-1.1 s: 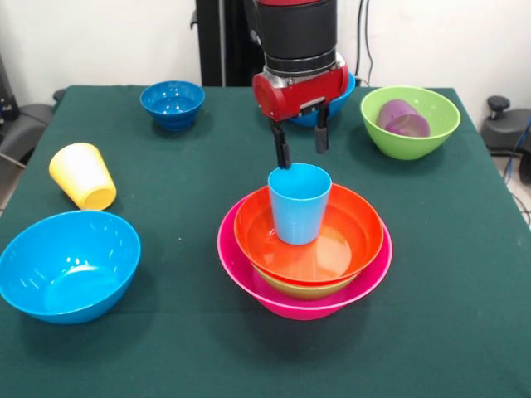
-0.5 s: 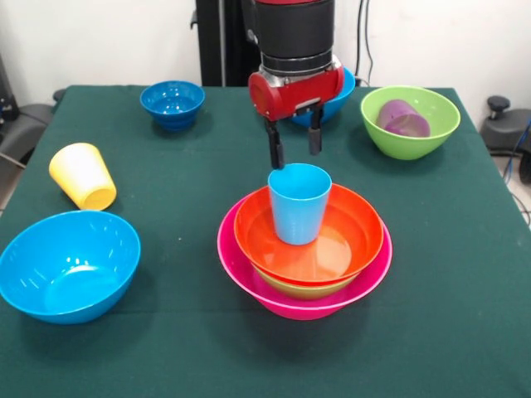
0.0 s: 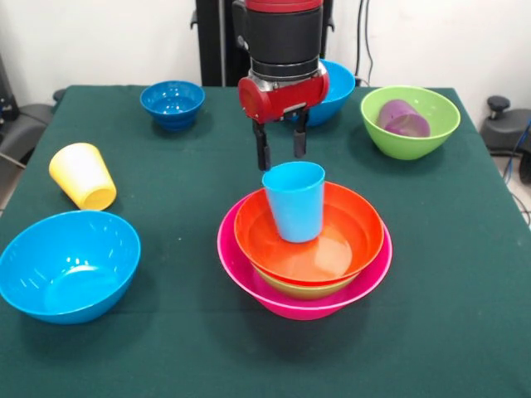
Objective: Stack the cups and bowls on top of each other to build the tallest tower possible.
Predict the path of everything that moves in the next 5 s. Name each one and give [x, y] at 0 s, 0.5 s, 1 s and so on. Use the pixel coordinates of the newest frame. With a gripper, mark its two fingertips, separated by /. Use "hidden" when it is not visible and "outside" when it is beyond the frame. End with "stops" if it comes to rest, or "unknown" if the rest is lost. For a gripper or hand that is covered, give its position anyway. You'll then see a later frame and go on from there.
gripper: [300, 157]/[275, 167] [304, 127]/[282, 137] [297, 94]/[275, 104] [278, 89]/[254, 98] [262, 88]/[237, 97] [231, 88]/[205, 95] [233, 105]/[209, 113] [226, 116]/[203, 125] [185, 115]/[160, 122] [147, 118]/[120, 122] [103, 115]/[73, 118]

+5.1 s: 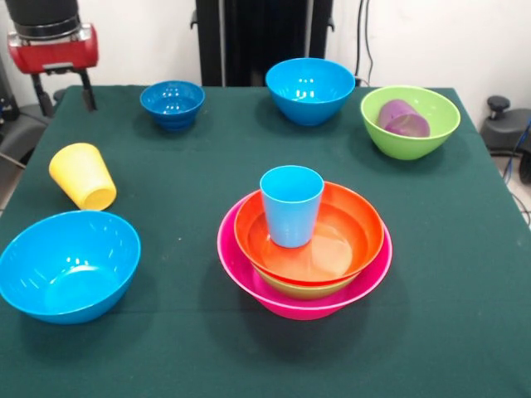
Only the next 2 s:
gripper: [97, 114]/[67, 118] [80, 111]/[49, 115] [51, 90]/[20, 92] [33, 55]/[4, 56] [53, 42]/[26, 44]

